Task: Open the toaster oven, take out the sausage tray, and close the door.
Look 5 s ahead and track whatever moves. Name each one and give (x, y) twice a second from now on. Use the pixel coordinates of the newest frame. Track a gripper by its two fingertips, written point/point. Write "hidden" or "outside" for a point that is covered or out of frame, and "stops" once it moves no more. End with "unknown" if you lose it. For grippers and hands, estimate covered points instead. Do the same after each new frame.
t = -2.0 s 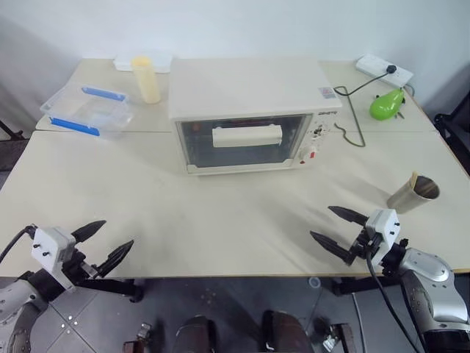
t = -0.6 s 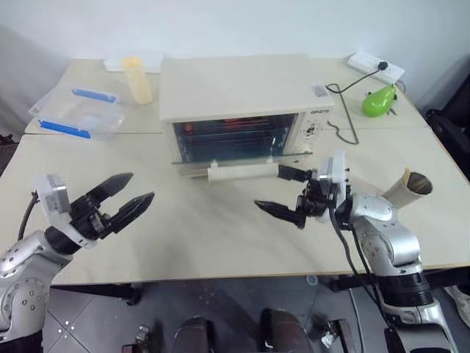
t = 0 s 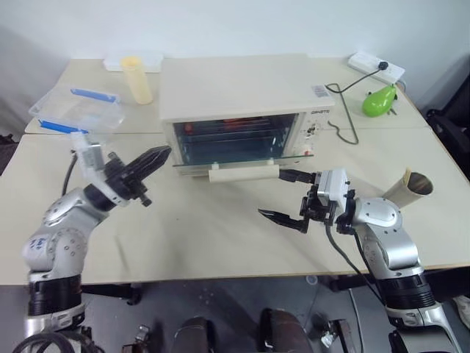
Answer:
white toaster oven: (244, 114) (253, 114) (247, 115) (244, 115) (238, 115) (235, 114) (228, 113) (233, 113) (243, 113) (250, 115) (250, 113)
glass oven door with white handle: (240, 166) (246, 185) (242, 199) (240, 199) (236, 200) (234, 199) (229, 199) (231, 198) (239, 199) (245, 201) (245, 199)
metal baking tray: (234, 120) (241, 118) (236, 120) (234, 120) (228, 121) (225, 120) (219, 121) (223, 142) (233, 152) (244, 168) (244, 159)
red sausage: (188, 121) (196, 119) (192, 120) (189, 120) (184, 121) (181, 120) (174, 123) (178, 144) (187, 153) (195, 172) (195, 163)
red sausage on a stick: (240, 118) (248, 117) (242, 118) (240, 118) (236, 118) (234, 117) (233, 119) (243, 146) (253, 152) (262, 168) (262, 158)
left gripper: (168, 146)/(172, 149) (202, 174)/(205, 177) (201, 199)/(204, 202) (161, 189)/(182, 207) (162, 173)/(190, 194) (162, 148)/(191, 170) (169, 135)/(195, 159) (164, 140)/(191, 163) (158, 158)/(178, 180) (161, 170)/(178, 188) (170, 150)/(188, 172)
right gripper: (267, 173)/(258, 210) (305, 196)/(290, 228) (332, 165)/(308, 194) (251, 130)/(239, 161) (239, 126)/(238, 135) (234, 125)/(234, 130) (229, 132)/(231, 135) (237, 162)/(239, 166) (248, 169)/(249, 174) (258, 187)/(260, 192) (257, 176)/(259, 181)

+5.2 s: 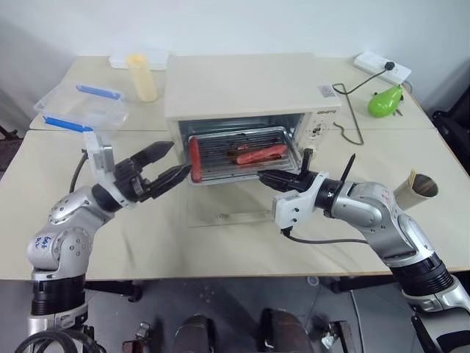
metal baking tray: (244, 155) (249, 166) (253, 176) (248, 175) (243, 174) (240, 175) (236, 176) (223, 183) (179, 204) (123, 210) (109, 206)
red sausage: (195, 160) (200, 175) (203, 183) (197, 184) (192, 183) (202, 181) (209, 179) (195, 192) (154, 220) (101, 238) (98, 234)
red sausage on a stick: (261, 154) (265, 165) (270, 175) (266, 173) (261, 171) (259, 173) (257, 175) (252, 190) (213, 206) (148, 203) (116, 198)
left gripper: (174, 143)/(192, 165) (174, 133)/(193, 153) (160, 146)/(175, 158) (168, 171)/(176, 177) (184, 182)/(187, 185) (194, 180)/(194, 185) (200, 176)/(198, 182) (186, 186)/(186, 192) (144, 216)/(146, 222) (91, 236)/(95, 241) (87, 234)/(90, 238)
right gripper: (257, 172)/(259, 177) (262, 184)/(264, 188) (267, 195)/(269, 199) (264, 193)/(266, 198) (260, 191)/(263, 196) (258, 193)/(261, 199) (255, 195)/(258, 201) (255, 186)/(255, 207) (288, 181)/(280, 214) (324, 194)/(314, 212) (308, 196)/(303, 205)

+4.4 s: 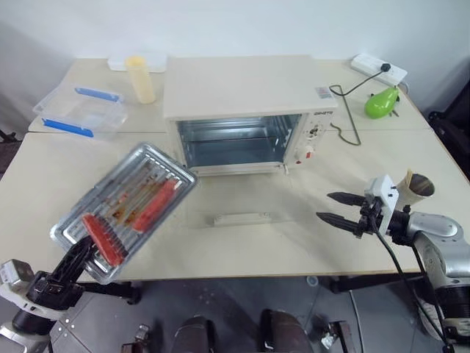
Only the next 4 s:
white toaster oven: (247, 115) (249, 115) (250, 115) (248, 115) (249, 114) (252, 114) (256, 114) (254, 114) (248, 113)
glass oven door with white handle: (242, 199) (244, 197) (244, 185) (240, 143) (241, 143) (244, 143) (248, 143) (246, 143) (239, 142)
metal baking tray: (126, 211) (112, 207) (103, 203) (113, 205) (140, 225) (192, 220) (235, 217) (247, 222) (245, 225)
red sausage: (102, 239) (98, 235) (97, 231) (104, 232) (117, 250) (165, 237) (212, 226) (225, 228) (220, 233)
red sausage on a stick: (154, 204) (122, 199) (99, 194) (111, 194) (145, 214) (201, 231) (242, 228) (253, 226) (251, 228)
left gripper: (92, 237)/(95, 241) (88, 235)/(91, 239) (85, 232)/(88, 236) (92, 232)/(95, 236) (107, 244)/(109, 249) (155, 226)/(155, 230) (200, 213)/(198, 218) (209, 212)/(205, 216) (159, 216)/(166, 233)
right gripper: (327, 194)/(316, 213) (311, 196)/(305, 206) (300, 185)/(298, 189) (306, 144)/(303, 153) (303, 173)/(297, 206) (318, 190)/(310, 229) (324, 199)/(315, 238) (325, 202)/(314, 242) (325, 205)/(317, 244)

